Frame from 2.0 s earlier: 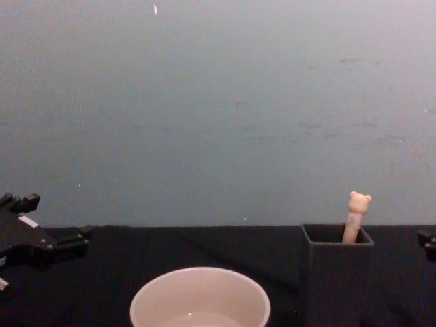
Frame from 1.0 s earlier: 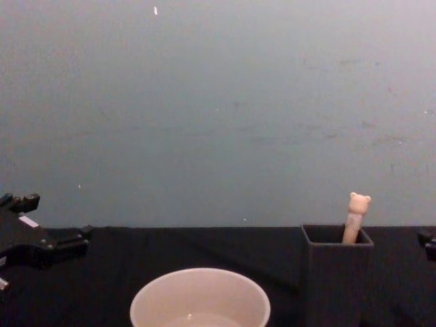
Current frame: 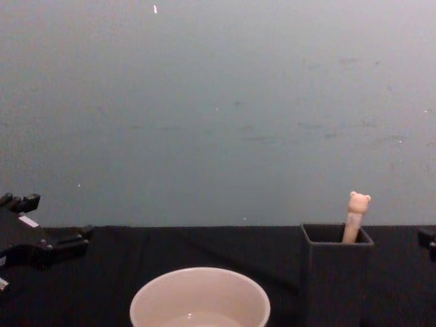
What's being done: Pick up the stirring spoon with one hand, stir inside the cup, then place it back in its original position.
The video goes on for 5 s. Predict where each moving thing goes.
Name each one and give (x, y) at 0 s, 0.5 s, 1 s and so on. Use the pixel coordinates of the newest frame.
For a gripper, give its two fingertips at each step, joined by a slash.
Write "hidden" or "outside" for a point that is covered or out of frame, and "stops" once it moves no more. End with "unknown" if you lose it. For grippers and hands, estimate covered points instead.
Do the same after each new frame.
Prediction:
metal spoon with bear-topped beige handle: (345, 262) (345, 262) (345, 262) (345, 262) (345, 262) (345, 262) (345, 262) (346, 262) (347, 248) (348, 225) (349, 202)
robot's right gripper: (426, 236)/outside (398, 238)/outside (373, 208)/(415, 194) (345, 207)/(382, 200) (332, 205)/(369, 200) (333, 205)/(370, 201) (338, 204)/(363, 201) (349, 203)/(357, 202) (349, 203)/(357, 202) (346, 191)/(354, 190) (363, 134)/(371, 135)

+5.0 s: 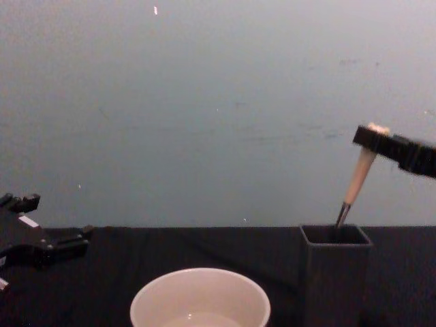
metal spoon with bear-topped beige handle: (349, 202) (312, 195) (276, 188) (245, 204) (217, 236) (189, 268) (205, 271) (231, 268) (205, 288) (186, 290) (195, 287)
robot's right gripper: (363, 134)/(371, 135) (356, 80)/(364, 82) (300, 88)/(307, 89) (243, 152)/(251, 150) (203, 193)/(212, 187) (174, 212)/(183, 205) (192, 194)/(201, 190) (228, 196)/(236, 191) (197, 225)/(206, 219) (162, 226)/(171, 220) (193, 200)/(203, 196)

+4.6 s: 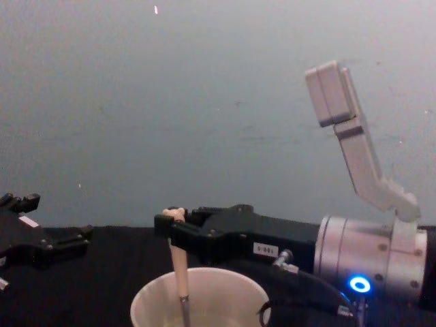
metal spoon with bear-topped beige handle: (183, 289) (198, 287) (214, 285) (194, 282) (196, 269) (219, 264) (210, 271) (190, 280) (196, 271) (219, 268) (228, 250)
robot's right gripper: (163, 223)/(173, 218) (199, 201)/(208, 196) (205, 216)/(214, 211) (176, 218)/(186, 212) (175, 207)/(185, 202) (205, 199)/(214, 195) (200, 210)/(209, 204) (169, 217)/(178, 211) (177, 208)/(187, 203) (202, 202)/(212, 197) (216, 179)/(225, 177)

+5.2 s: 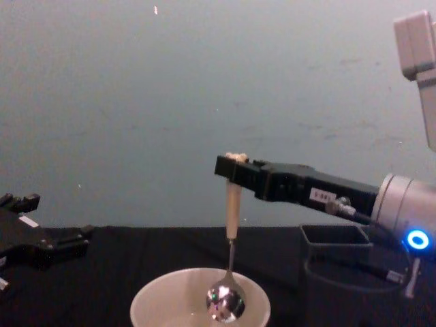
metal spoon with bear-topped beige handle: (232, 238) (258, 185) (306, 150) (337, 147) (349, 170) (343, 209) (338, 239) (338, 249) (339, 249) (342, 251) (345, 257)
robot's right gripper: (223, 167)/(233, 166) (261, 111)/(270, 113) (321, 70)/(331, 74) (358, 69)/(368, 72) (360, 99)/(369, 102) (347, 142)/(357, 143) (338, 177)/(348, 178) (338, 184)/(348, 185) (339, 184)/(348, 185) (338, 183)/(348, 184) (326, 182)/(356, 184)

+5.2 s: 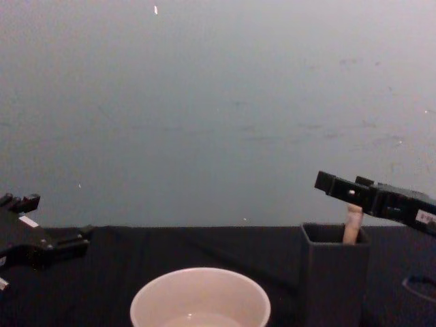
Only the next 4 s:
robot's right gripper: (323, 182)/(360, 185) (320, 179)/(363, 182) (371, 123)/(429, 116) (405, 209)/outside (406, 221)/outside (405, 219)/outside stops

